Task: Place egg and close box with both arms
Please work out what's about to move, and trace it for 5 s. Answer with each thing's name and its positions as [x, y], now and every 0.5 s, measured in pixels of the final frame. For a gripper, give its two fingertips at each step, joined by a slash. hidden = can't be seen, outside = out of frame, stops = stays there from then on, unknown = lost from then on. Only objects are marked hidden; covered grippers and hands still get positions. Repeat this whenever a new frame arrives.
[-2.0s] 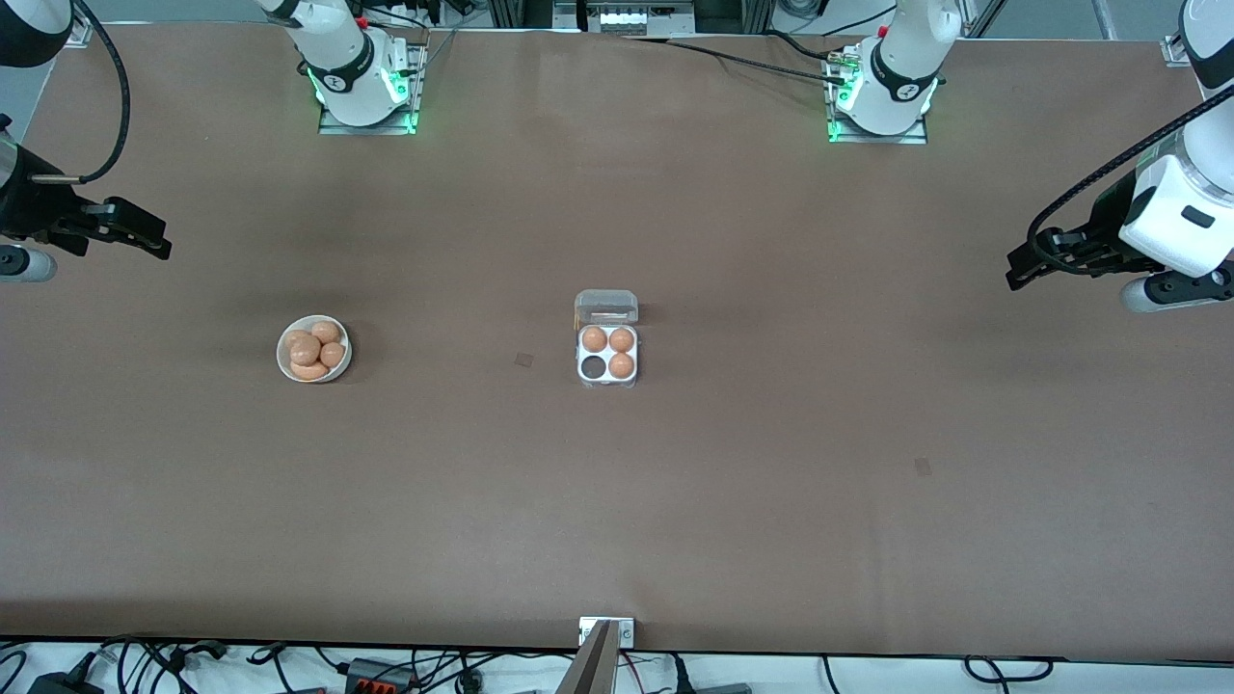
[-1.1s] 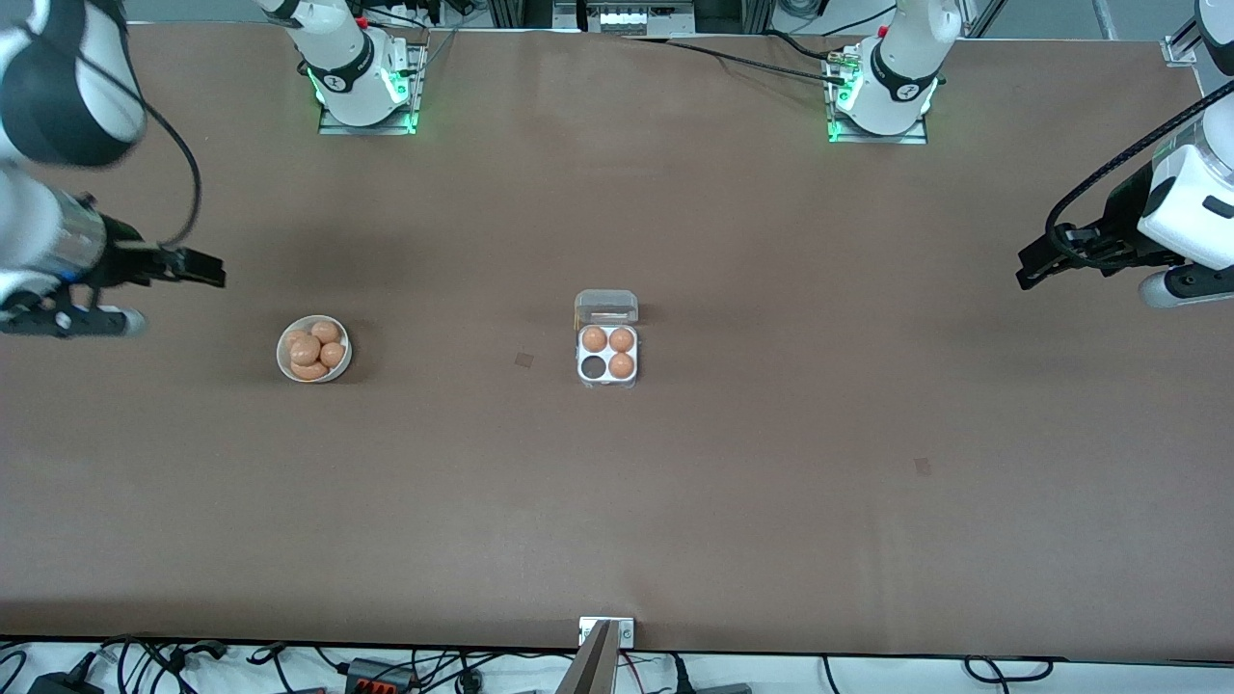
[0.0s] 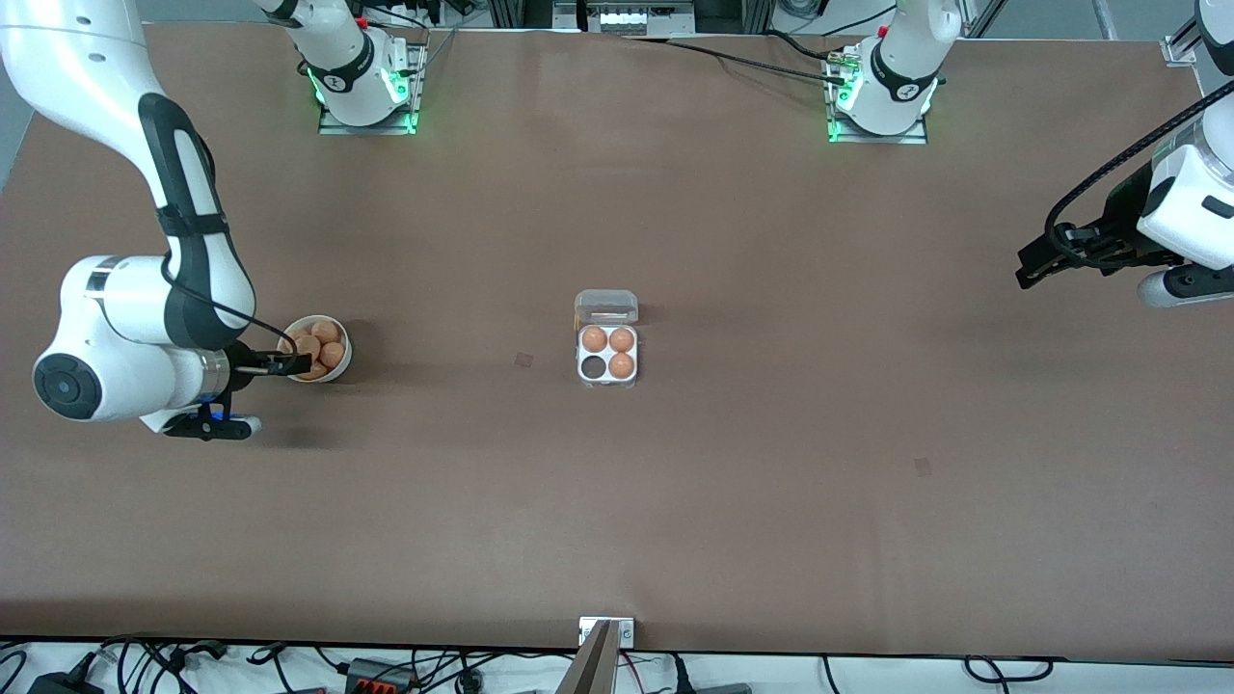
brown egg: [305, 351] [305, 351] [305, 351] [305, 351] [305, 351] [304, 352] [320, 361] [439, 384] [535, 373] [588, 366] [592, 366]
robot's right gripper: [253, 356]/[305, 359] [264, 358]/[315, 361] [279, 355]/[319, 359] [281, 352]/[317, 355] [290, 350]/[314, 352] [290, 348]/[314, 350] [290, 357]/[316, 353] [422, 390]/[448, 380] [515, 381]/[541, 372] [565, 379]/[589, 371] [576, 369]/[599, 362]

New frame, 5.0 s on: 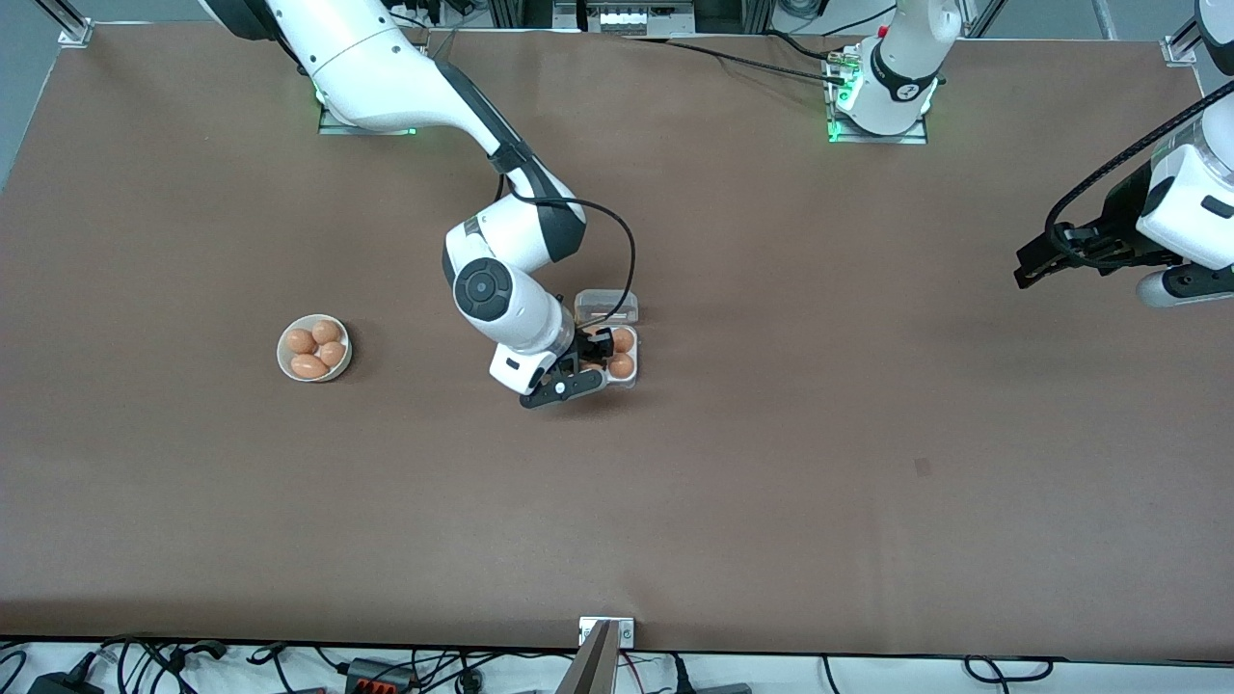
robot's left gripper: [1021, 281]/[1096, 270] [1021, 281]/[1096, 270] [1021, 281]/[1096, 270] [1021, 281]/[1096, 270] [1021, 280]/[1096, 269] [1018, 278]/[1092, 266] [1014, 279]/[1088, 268] [1018, 278]/[1074, 270] [1033, 267]/[1044, 266] [985, 248]/[986, 248] [864, 237]/[865, 237]
robot's right gripper: [576, 369]/[600, 362] [578, 368]/[602, 360] [571, 369]/[603, 360] [516, 375]/[569, 365] [347, 355]/[412, 355] [260, 347]/[327, 356] [218, 353]/[284, 365] [119, 325]/[187, 336] [89, 290]/[164, 299] [85, 286]/[160, 289] [92, 268]/[167, 270]

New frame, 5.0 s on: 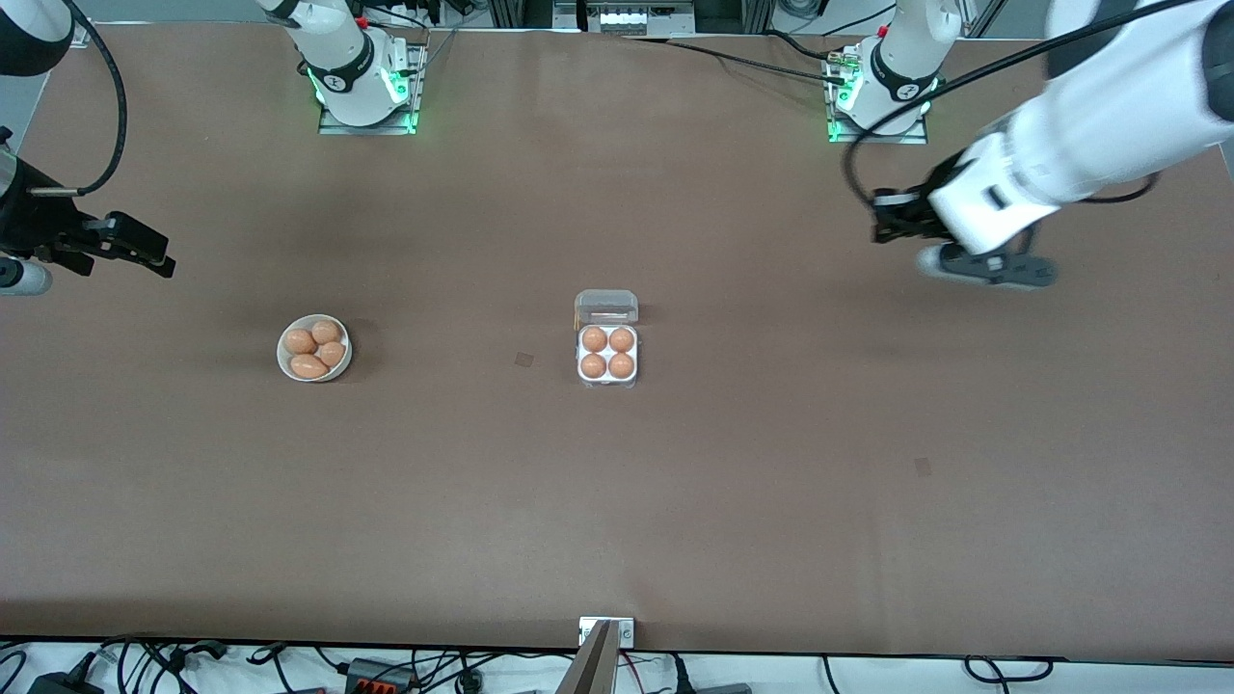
robot's left gripper: [875, 235]/[876, 236] [703, 243]/[703, 243] [630, 263]/[630, 264] [610, 259]/[611, 260] [607, 273]/[608, 273] [612, 292]/[612, 292] [605, 330]/[605, 330] [665, 339]/[665, 339] [812, 339]/[813, 339] [959, 343]/[963, 343] [964, 324]/[966, 324]

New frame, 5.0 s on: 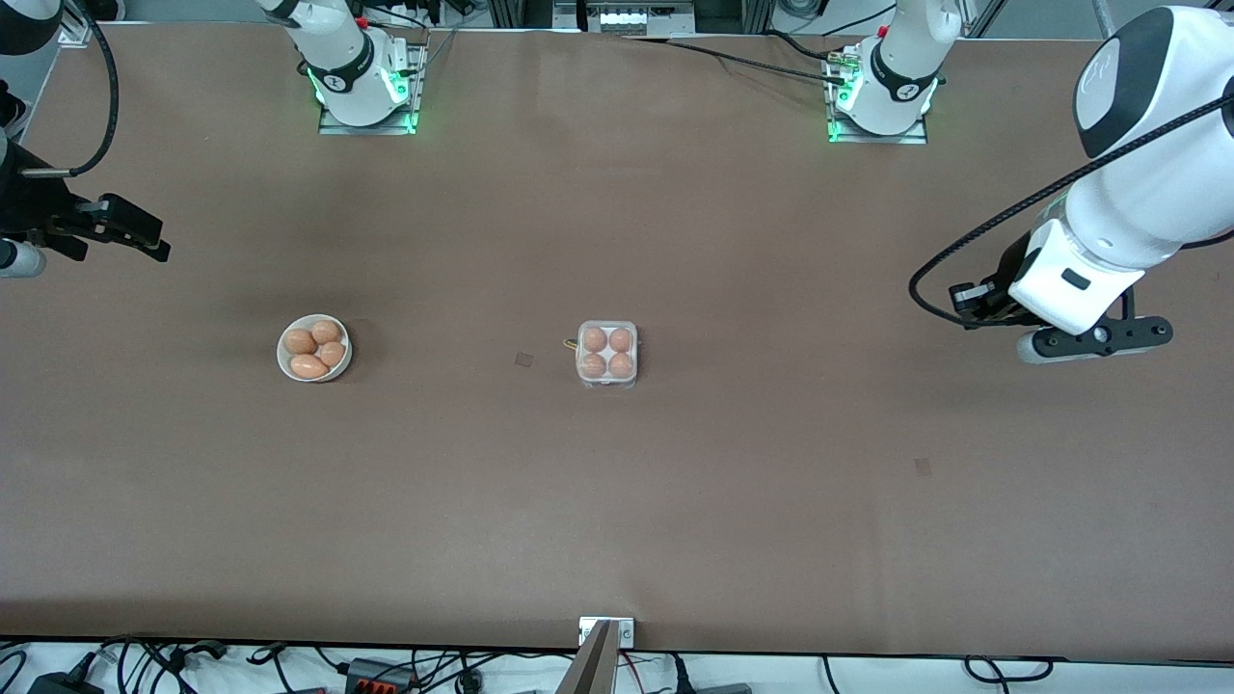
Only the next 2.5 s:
robot's left gripper: [966, 323]/[968, 323] [996, 317]/[996, 317] [1012, 313]/[1016, 313] [991, 312]/[1045, 308] [983, 304]/[1056, 300] [983, 303]/[1057, 298]

